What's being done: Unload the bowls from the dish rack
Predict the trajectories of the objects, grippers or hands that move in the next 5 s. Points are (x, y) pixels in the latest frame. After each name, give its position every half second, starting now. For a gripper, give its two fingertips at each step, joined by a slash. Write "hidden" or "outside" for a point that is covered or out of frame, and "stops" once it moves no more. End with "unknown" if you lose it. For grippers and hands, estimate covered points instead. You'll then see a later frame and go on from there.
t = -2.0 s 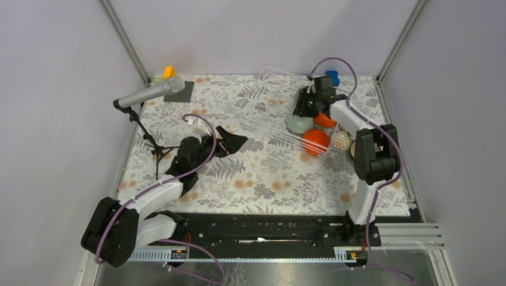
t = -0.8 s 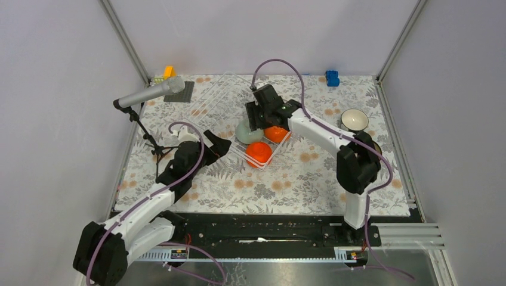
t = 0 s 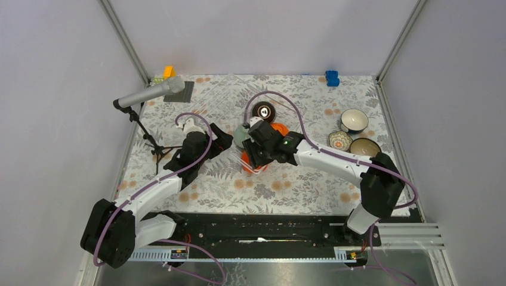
robot's left gripper: (215, 146)/(231, 136) (212, 146)/(229, 137) (220, 129)/(235, 124) (223, 132)/(237, 128) (216, 132)/(230, 127) (217, 137)/(230, 132) (219, 138)/(233, 133) (222, 139)/(236, 133) (224, 138)/(239, 132) (232, 140)/(248, 130) (233, 142)/(246, 126)
robot's right gripper: (250, 164)/(259, 159) (246, 164)/(257, 158) (252, 134)/(270, 133) (245, 130)/(263, 138) (244, 129)/(261, 139) (242, 129)/(259, 139) (245, 128)/(262, 135) (248, 127)/(258, 129) (254, 128)/(254, 128) stops

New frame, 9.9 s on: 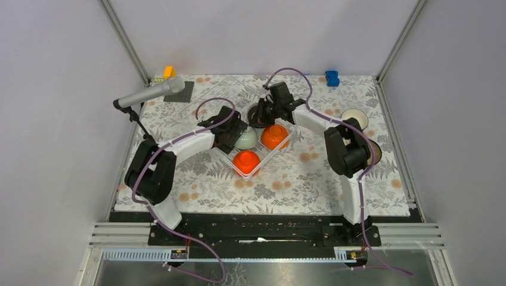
pale green bowl: (245, 137) (246, 137) (247, 137) (247, 136) (245, 135) (232, 131) hidden hidden hidden hidden (244, 135)
robot's left gripper: (233, 146)/(244, 129) (234, 145)/(244, 130) (235, 144)/(245, 131) (234, 142)/(245, 131) (231, 138)/(244, 130) (217, 131)/(233, 126) (221, 126)/(240, 126) (225, 130)/(242, 134) (236, 134)/(257, 140) (234, 134)/(254, 136) (213, 134)/(232, 129)
robot's right gripper: (251, 125)/(251, 125) (251, 125)/(253, 125) (256, 127)/(260, 128) (259, 125)/(266, 126) (260, 126)/(270, 126) (261, 125)/(271, 125) (263, 129)/(273, 129) (275, 126)/(287, 127) (278, 127)/(290, 129) (269, 130)/(279, 130) (253, 132)/(262, 130)

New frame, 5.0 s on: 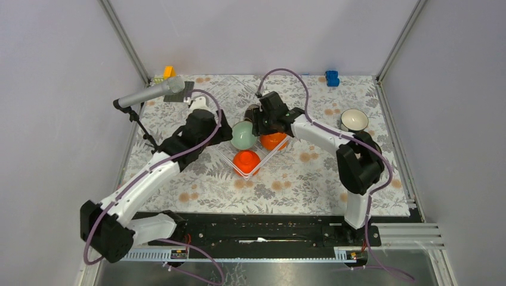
pale green bowl: (244, 135) (244, 135) (264, 105) (289, 109) (306, 112) stops
robot's left gripper: (212, 134)/(231, 129) (196, 141)/(214, 132) (191, 143)/(210, 134) (189, 146)/(210, 135) (189, 147)/(209, 135) (189, 146)/(210, 135) (197, 144)/(218, 135) (201, 147)/(221, 139) (198, 151)/(218, 141) stops
robot's right gripper: (253, 132)/(263, 131) (257, 133)/(257, 133) (277, 107)/(277, 107) (318, 106)/(318, 106) (315, 122)/(315, 122) (305, 108)/(318, 114) (265, 107)/(276, 106) (259, 107)/(269, 106) (254, 111)/(264, 110) (250, 115)/(257, 115) (247, 119)/(247, 119)

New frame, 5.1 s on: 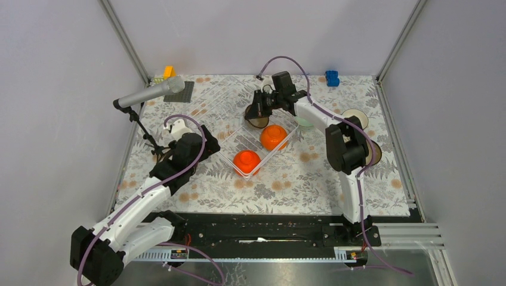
dark patterned bowl: (257, 117) (256, 118) (257, 118) (257, 117) (265, 113) (288, 119) (312, 147) (316, 148) (324, 151) stops
red-orange bowl: (246, 163) (246, 163) (246, 163) (246, 163) (246, 163) (246, 163) (246, 163) (245, 163) (238, 165) (236, 159) (235, 155)
orange bowl: (274, 137) (274, 137) (274, 137) (274, 137) (274, 137) (274, 137) (274, 137) (274, 139) (274, 149) (273, 144) (271, 140)
robot's left gripper: (195, 150)/(215, 139) (194, 149)/(214, 138) (193, 149)/(212, 138) (192, 150)/(211, 138) (198, 150)/(216, 139) (207, 149)/(224, 141) (210, 149)/(222, 143) (213, 145)/(216, 143) (211, 139)/(211, 139) (210, 132)/(210, 132) (205, 129)/(215, 122)
robot's right gripper: (245, 118)/(245, 118) (238, 119)/(249, 117) (235, 121)/(248, 116) (246, 122)/(246, 121) (246, 113)/(246, 113) (281, 116)/(281, 116) (303, 147)/(303, 147) (308, 149)/(308, 149) (310, 151)/(312, 151) (307, 148)/(317, 148) (298, 134)/(314, 134)

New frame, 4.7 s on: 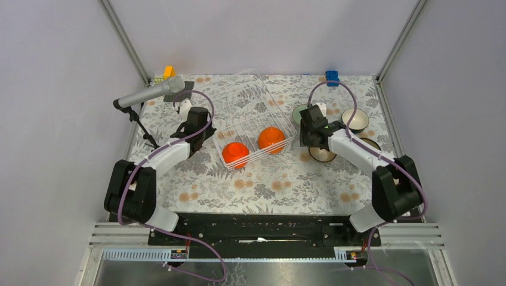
red-orange bowl: (235, 155) (235, 155) (235, 155) (238, 148) (238, 140) (238, 134) (239, 133) (241, 131) (244, 127) stops
robot's left gripper: (209, 128)/(210, 128) (203, 129)/(216, 119) (204, 145)/(217, 136) (203, 161)/(216, 152) (200, 160)/(214, 151) (201, 146)/(214, 137) (208, 132)/(221, 123) (212, 131)/(225, 122) (215, 129)/(229, 120) (226, 127)/(242, 116) (233, 129)/(246, 116)
robot's right gripper: (306, 142)/(317, 142) (275, 127)/(291, 124) (236, 139)/(248, 133) (237, 142)/(243, 139) (239, 131)/(245, 128) (236, 123)/(246, 121) (243, 124)/(255, 123) (244, 123)/(253, 123) (253, 118)/(254, 119) stops

